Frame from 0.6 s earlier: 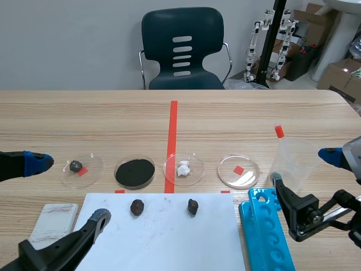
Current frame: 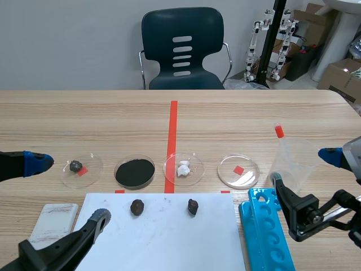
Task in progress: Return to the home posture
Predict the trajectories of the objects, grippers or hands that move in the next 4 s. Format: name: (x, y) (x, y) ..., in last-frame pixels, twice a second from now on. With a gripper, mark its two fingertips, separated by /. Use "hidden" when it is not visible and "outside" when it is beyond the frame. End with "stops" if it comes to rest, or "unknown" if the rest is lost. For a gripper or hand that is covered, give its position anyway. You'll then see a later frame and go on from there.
robot's right gripper: (277, 177)/(322, 156) (278, 167)/(325, 149) (269, 204)/(317, 170) (260, 248)/(308, 194) (296, 249)/(344, 191) stops

